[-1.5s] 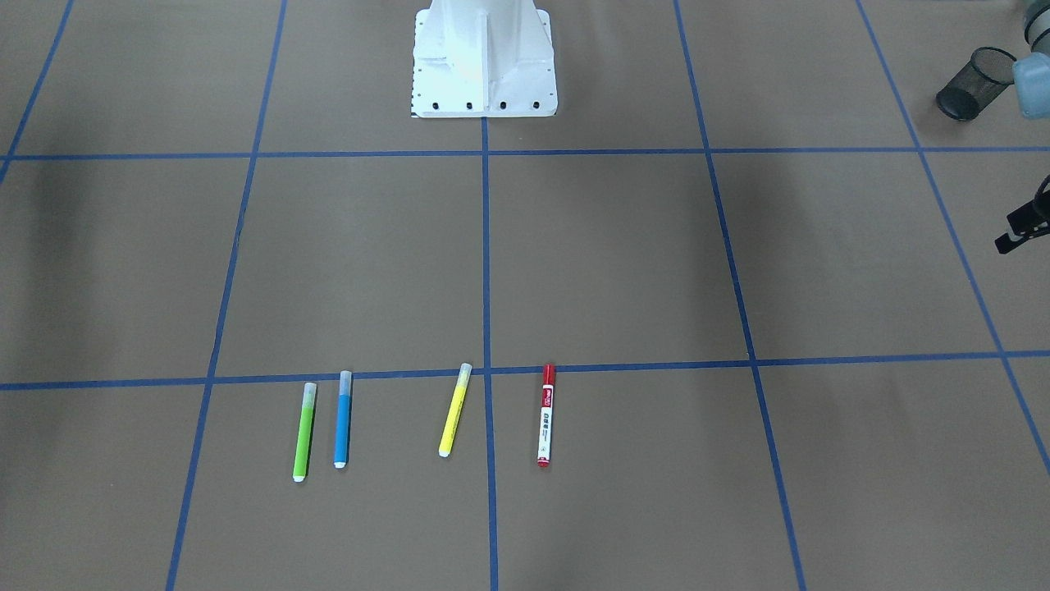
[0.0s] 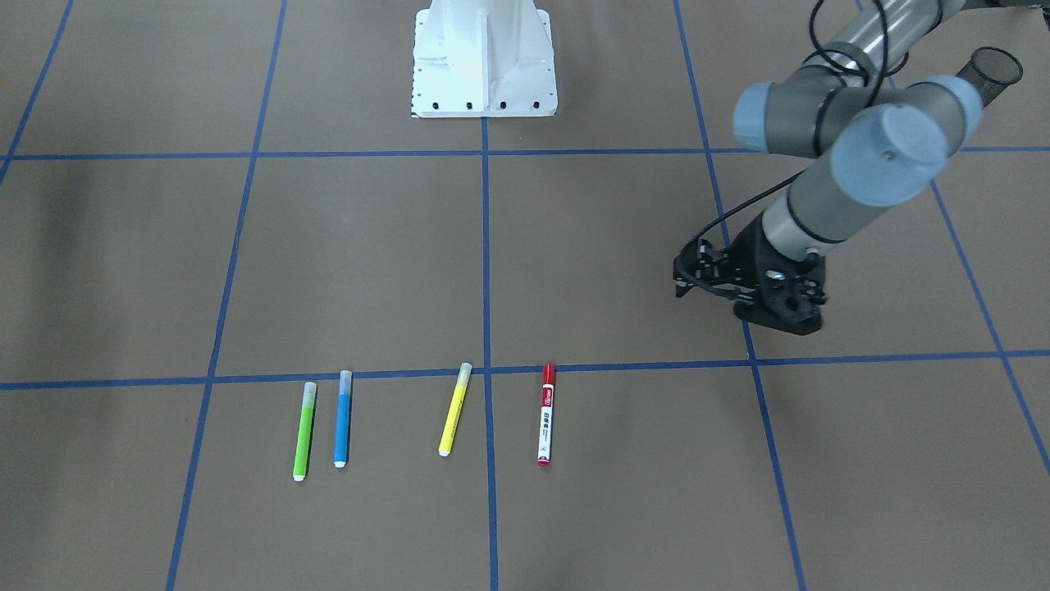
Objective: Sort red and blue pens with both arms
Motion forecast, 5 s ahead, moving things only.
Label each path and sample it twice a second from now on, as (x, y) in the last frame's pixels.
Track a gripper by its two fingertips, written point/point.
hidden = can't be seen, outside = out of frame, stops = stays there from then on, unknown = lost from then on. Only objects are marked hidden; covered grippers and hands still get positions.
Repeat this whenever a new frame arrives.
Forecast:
red and white marker: (546, 415) (546, 415) (546, 415) (546, 415) (546, 415) (546, 415) (609, 404) (684, 391) (761, 375) (852, 343) (943, 311)
robot's left gripper: (745, 307)/(686, 290) (623, 353)/(563, 337) (578, 378)/(521, 363) (569, 384)/(523, 372) (563, 383)/(527, 373) (557, 380)/(536, 373) (552, 380)/(542, 377) (632, 370)/(621, 368) (765, 332)/(754, 331) (895, 293)/(885, 293) (963, 273)/(953, 272)
robot's right gripper: outside outside outside (13, 225)/outside (19, 225)/outside (20, 225)/outside (34, 232)/outside (85, 268)/(27, 286) (192, 302)/(131, 312) (288, 329)/(225, 335) (349, 354)/(291, 358)

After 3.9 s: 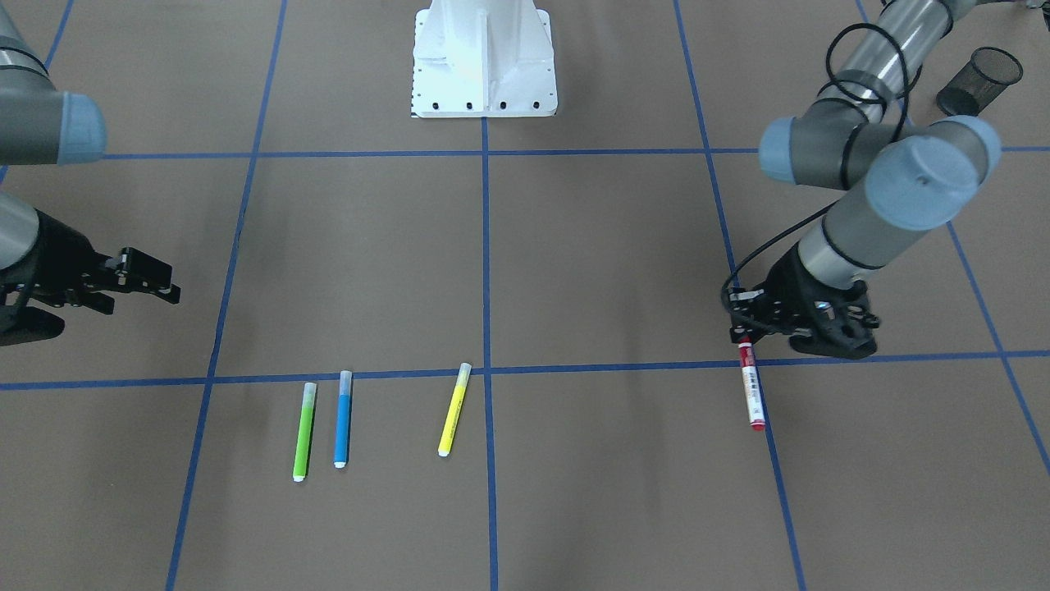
red and white marker: (750, 379) (841, 347) (932, 314) (1022, 282) (1028, 252) (1034, 222) (1036, 191) (1034, 162) (1030, 138) (1027, 115) hidden
blue pen: (343, 419) (343, 419) (343, 419) (343, 419) (343, 419) (343, 419) (343, 419) (339, 420) (330, 419) (321, 418) (300, 399)
robot's left gripper: (746, 338)/(735, 337) (885, 296)/(875, 296) (956, 276)/(946, 275) (999, 246)/(989, 245) (1006, 221)/(996, 220) (1017, 194)/(1007, 193) (1018, 160)/(1009, 159) (1008, 134)/(1000, 133) (1016, 110)/(1007, 109) (1022, 78)/(1013, 78) outside
robot's right gripper: (179, 299)/(118, 310) (278, 326)/(215, 332) (345, 351)/(285, 355) (374, 372)/(325, 370) (370, 379)/(329, 377) (367, 382)/(333, 380) (364, 382)/(341, 381) (359, 381)/(349, 380) (361, 384)/(351, 383) (339, 372)/(329, 372) (317, 346)/(307, 346)

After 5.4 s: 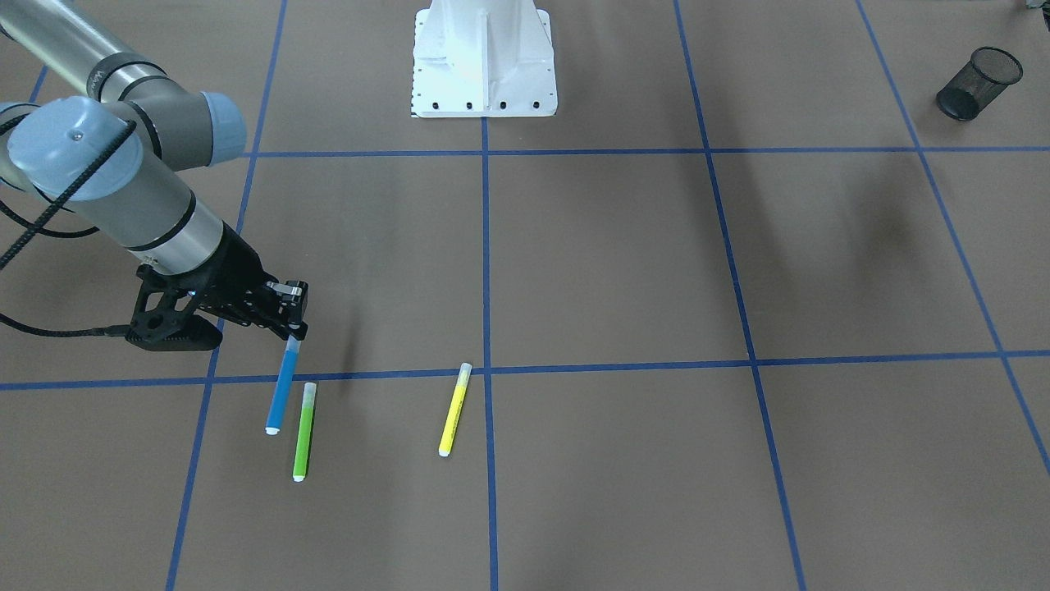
red and white marker: hidden hidden (1029, 23) (1019, 22) (1005, 38) (990, 60) (980, 75) stops
blue pen: (282, 382) (204, 349) (125, 316) (89, 299) (67, 289) (47, 280) (33, 274) hidden hidden hidden hidden
robot's left gripper: outside outside outside outside outside outside (1038, 7)/(1015, 25) outside/(1047, 72) outside outside outside
robot's right gripper: (302, 335)/(292, 335) (230, 300)/(221, 300) (153, 264)/(145, 264) (120, 247)/(112, 247) (100, 235)/(93, 234) (90, 231)/(83, 231) (61, 220)/(54, 219) (28, 231)/(22, 230) outside outside outside

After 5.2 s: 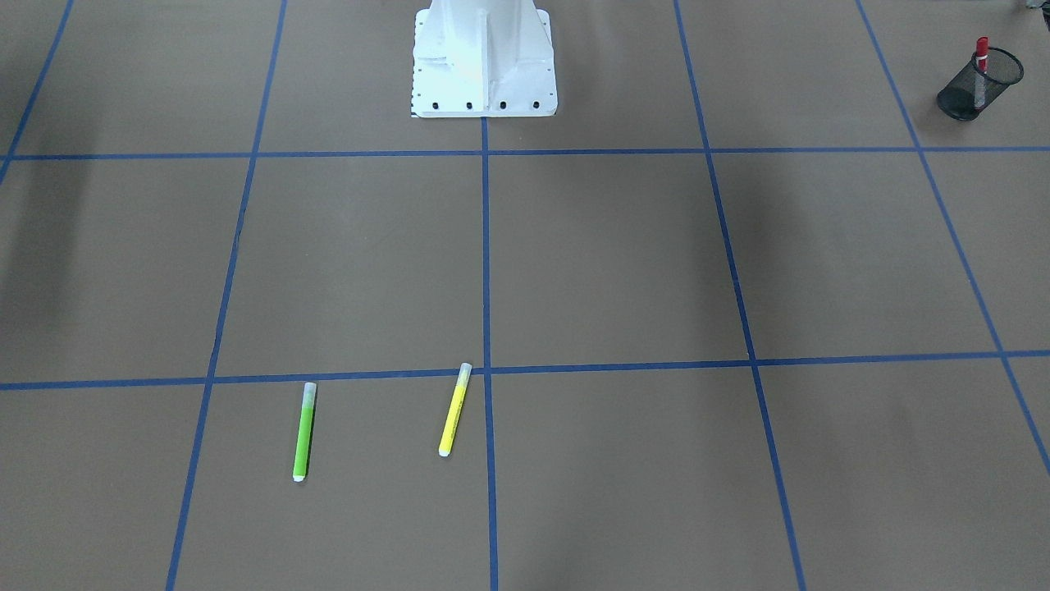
robot's left gripper: outside outside/(1022, 261) (1044, 273)/(996, 267) (1042, 274)/(992, 265) (1041, 270)/(989, 259) (1040, 268)/(988, 256) (1039, 266)/(988, 255) (1039, 265)/(988, 255) (1042, 258)/(991, 250) (1043, 244)/(994, 239) outside/(1015, 250)

